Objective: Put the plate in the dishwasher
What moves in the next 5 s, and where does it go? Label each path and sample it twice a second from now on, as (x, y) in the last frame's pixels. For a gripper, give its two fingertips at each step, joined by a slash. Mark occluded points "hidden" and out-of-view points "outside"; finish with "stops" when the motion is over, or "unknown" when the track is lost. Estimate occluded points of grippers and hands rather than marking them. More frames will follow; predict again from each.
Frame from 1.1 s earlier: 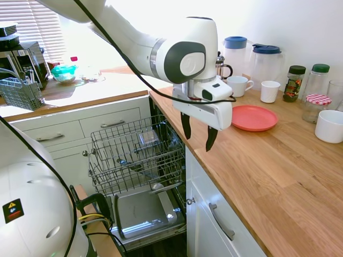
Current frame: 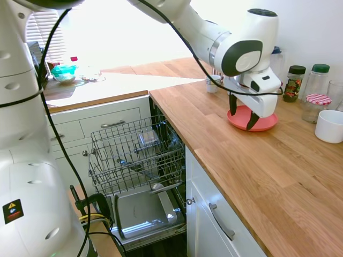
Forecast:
red plate: (252, 118) (252, 118) (252, 118) (252, 117) (249, 115) (238, 110) (205, 97) (173, 83) (135, 99) (125, 120) (122, 133)
robot gripper: (233, 116)/(247, 130) (243, 118)/(255, 134) (246, 121)/(255, 137) (248, 124)/(253, 133) (251, 123)/(253, 128) (250, 114)/(251, 117) (216, 92)/(218, 93) (183, 69)/(184, 69) (139, 82)/(141, 81) (127, 104)/(128, 103) (124, 117)/(126, 116)

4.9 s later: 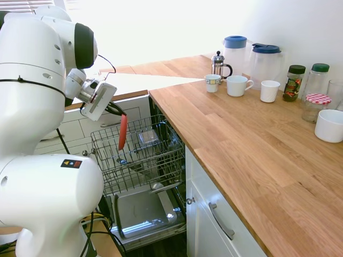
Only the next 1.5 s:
red plate: (123, 132) (120, 140) (120, 148) (119, 149)
robot gripper: (124, 116)/(126, 115) (120, 124)/(122, 123) (116, 134)/(118, 133) (112, 138)/(116, 136)

